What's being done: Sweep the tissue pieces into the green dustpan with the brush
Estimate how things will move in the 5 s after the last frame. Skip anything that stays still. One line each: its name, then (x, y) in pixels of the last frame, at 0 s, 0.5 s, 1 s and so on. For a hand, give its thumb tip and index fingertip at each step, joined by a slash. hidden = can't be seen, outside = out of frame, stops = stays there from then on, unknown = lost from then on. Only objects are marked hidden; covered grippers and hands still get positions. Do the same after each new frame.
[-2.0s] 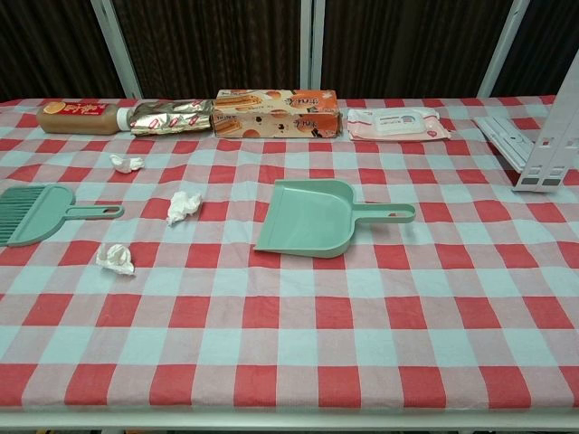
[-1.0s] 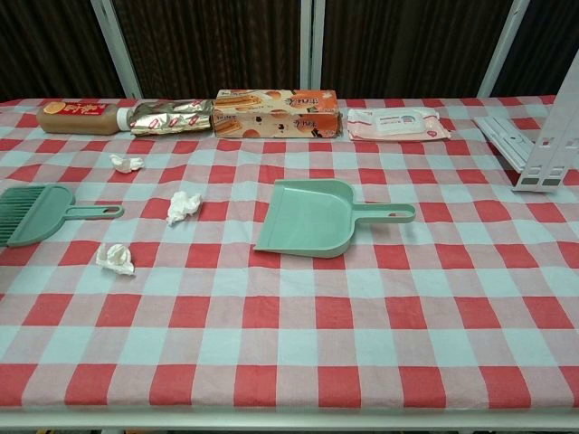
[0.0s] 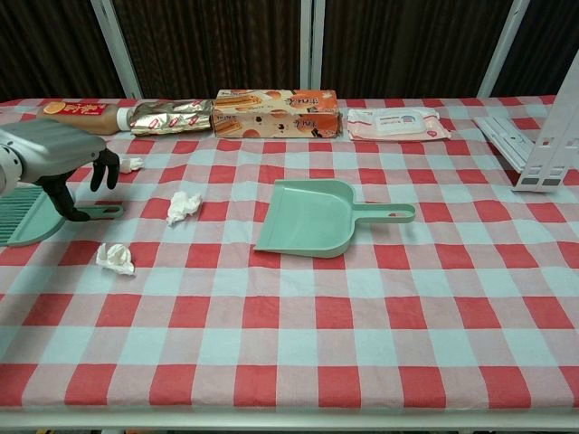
green hand brush: (45, 214) (45, 214) (45, 214) (47, 216) (38, 193) (22, 150) (9, 148) (11, 156) (13, 159) (17, 156) (30, 142)
green dustpan: (320, 217) (320, 217) (320, 217) (320, 217) (320, 217) (320, 217) (320, 217) (320, 217) (321, 217) (323, 207) (340, 168)
left robot hand: (88, 218)/(111, 186) (84, 222)/(104, 195) (84, 223)/(100, 201) (88, 218)/(101, 199) (83, 189)/(94, 168) (65, 140)/(72, 114) (45, 139)/(52, 113) (46, 147)/(54, 123) (48, 150)/(55, 126) (53, 148)/(61, 124) (65, 133)/(73, 111)
right robot hand: outside outside outside outside outside outside (438, 218)/(408, 182) (405, 220)/(386, 191) (388, 223)/(373, 199) (387, 209)/(373, 187) (406, 166)/(392, 143)

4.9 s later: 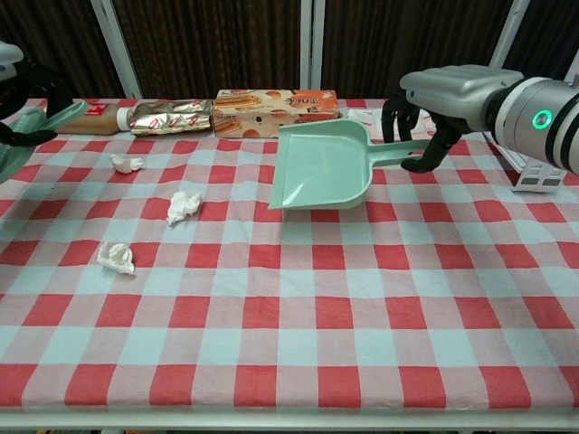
green hand brush: (20, 143) (71, 137) (128, 149) (161, 168) (136, 150) (119, 165) (164, 175) (167, 160) (115, 193) (100, 221) (170, 197)
green dustpan: (335, 164) (361, 184) (364, 188) (370, 191) (369, 201) (369, 198) (368, 195) (367, 196) (367, 197) (368, 199) (363, 205)
crumpled white tissue: (127, 164) (128, 164) (129, 164) (138, 170) (148, 177) (114, 185) (160, 202) (174, 211) stops
crumpled white tissue: (184, 207) (184, 207) (184, 207) (184, 207) (184, 207) (184, 207) (188, 208) (201, 210) stops
crumpled white tissue: (116, 259) (116, 259) (116, 259) (116, 259) (116, 259) (116, 259) (116, 259) (116, 259) (116, 259) (117, 259) (166, 239)
left robot hand: (55, 135)/(63, 112) (106, 125)/(112, 108) (163, 141)/(172, 124) (197, 156)/(206, 138) (166, 132)/(175, 114) (153, 146)/(158, 129) (199, 154)/(205, 139) (199, 131)/(205, 114) (147, 160)/(147, 143) (131, 186)/(127, 168) (199, 162)/(193, 144)
right robot hand: (403, 165)/(388, 141) (421, 172)/(405, 152) (425, 178)/(411, 156) (432, 184)/(418, 163) (432, 199)/(418, 178) (433, 198)/(420, 176) (433, 194)/(420, 173) (433, 194)/(419, 172) (433, 195)/(418, 174) (434, 196)/(419, 175) (428, 204)/(414, 183)

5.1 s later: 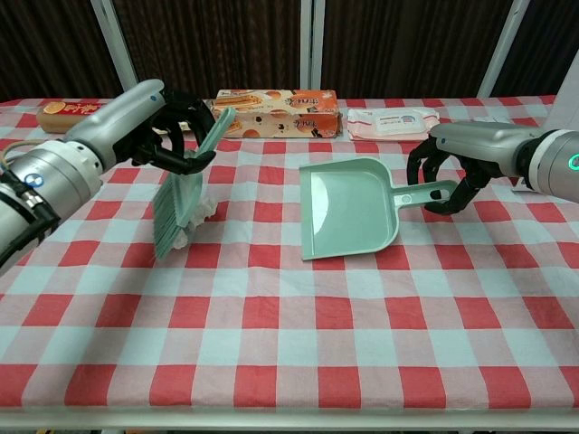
green hand brush: (185, 190) (169, 163) (147, 168) (165, 172) (170, 176) (207, 176) (250, 171) (242, 162) (232, 191) (267, 190) (274, 172)
green dustpan: (362, 206) (332, 213) (320, 219) (307, 219) (305, 214) (290, 212) (283, 213) stops
crumpled white tissue: (175, 211) (185, 208) (185, 208) (185, 208) (185, 208) (204, 207) (243, 204) (250, 206) (250, 207) (270, 204) (276, 203)
crumpled white tissue: (202, 210) (212, 205) (212, 205) (212, 205) (212, 205) (218, 205) (268, 199) (285, 199) (281, 202) (286, 202) (295, 205)
crumpled white tissue: (178, 234) (192, 232) (192, 232) (192, 232) (192, 232) (206, 232) (233, 237) (242, 242) (244, 243) (265, 241) (273, 241)
left robot hand: (214, 155)/(207, 137) (193, 125)/(186, 107) (172, 135)/(167, 118) (190, 142)/(187, 125) (196, 146)/(192, 129) (234, 145)/(229, 127) (281, 137)/(276, 119) (269, 125)/(263, 105) (261, 155)/(255, 136) (301, 154)/(294, 135) (304, 134)/(298, 114)
right robot hand: (426, 206)/(413, 184) (396, 217)/(384, 194) (384, 209)/(371, 190) (371, 200)/(358, 183) (366, 195)/(354, 177) (349, 192)/(339, 174) (343, 195)/(334, 176) stops

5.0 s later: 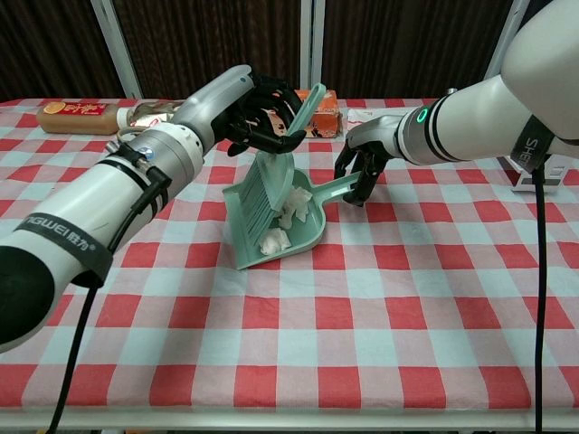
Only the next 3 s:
green hand brush: (274, 172) (247, 156) (214, 149) (140, 165) (145, 213) stops
green dustpan: (284, 215) (295, 210) (299, 214) stops
crumpled white tissue: (295, 205) (305, 200) stops
left robot hand: (304, 134)/(298, 114) (275, 119)/(269, 99) (242, 112)/(236, 93) (174, 130)/(173, 107) (125, 155)/(149, 105) (15, 106)/(32, 43) outside
right robot hand: (345, 197)/(338, 178) (354, 193)/(347, 174) (364, 208)/(344, 162) (438, 167)/(416, 123) (511, 152)/(485, 103) outside outside

